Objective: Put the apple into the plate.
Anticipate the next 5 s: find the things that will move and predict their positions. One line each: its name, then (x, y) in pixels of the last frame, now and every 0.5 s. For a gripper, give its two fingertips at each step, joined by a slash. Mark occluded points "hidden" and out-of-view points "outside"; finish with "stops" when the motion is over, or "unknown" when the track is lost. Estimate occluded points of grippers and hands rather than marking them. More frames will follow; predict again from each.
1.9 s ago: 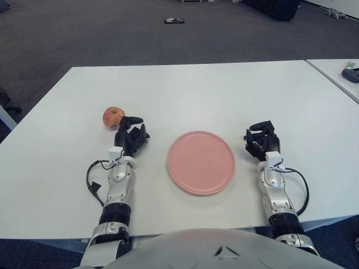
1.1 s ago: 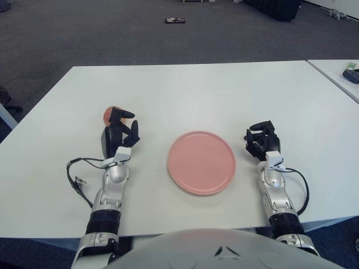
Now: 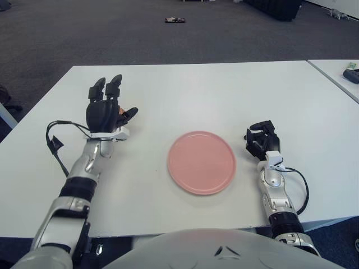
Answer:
left gripper: (137, 109)/(119, 76) (136, 113)/(119, 73) (136, 120)/(126, 81) (134, 124)/(123, 86) (132, 127)/(121, 91) (130, 127)/(119, 93) (129, 124)/(117, 95) (128, 123)/(119, 100) (128, 122)/(121, 105) (124, 126)/(124, 111) (121, 131)/(129, 116)

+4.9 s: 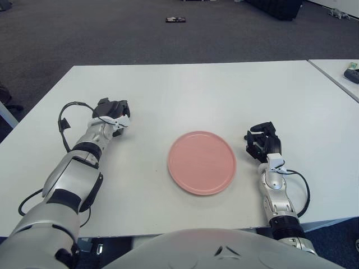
red apple: (116, 118) (116, 118) (116, 118) (116, 118) (121, 114) (130, 109) (141, 104) (156, 105) (180, 130) (192, 148) (197, 151)
left gripper: (121, 131)/(128, 115) (122, 131)/(129, 116) (122, 131)/(129, 117) (123, 131)/(129, 116) (129, 125)/(134, 112) (139, 117)/(143, 106) (150, 113)/(155, 105) (164, 116)/(170, 111) (183, 143)/(190, 142) (186, 162)/(196, 166) (190, 164)/(201, 168)

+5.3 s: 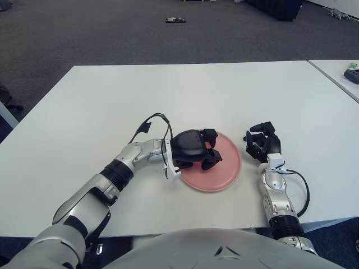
left gripper: (192, 165)/(204, 169) (197, 168)/(215, 159) (203, 170)/(226, 150) (206, 171)/(233, 142) (203, 169)/(229, 136) (190, 149)/(208, 114) (169, 127)/(175, 93) (147, 110)/(139, 80) (133, 117)/(133, 106) (139, 115)/(138, 109) (144, 115)/(142, 111)

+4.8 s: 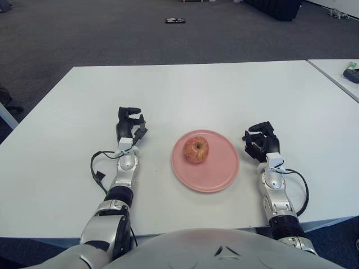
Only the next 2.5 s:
left gripper: (142, 115)/(140, 110) (148, 116)/(146, 112) (153, 120)/(152, 116) (151, 122)/(150, 118) (149, 122)/(147, 118) (145, 120)/(143, 117)

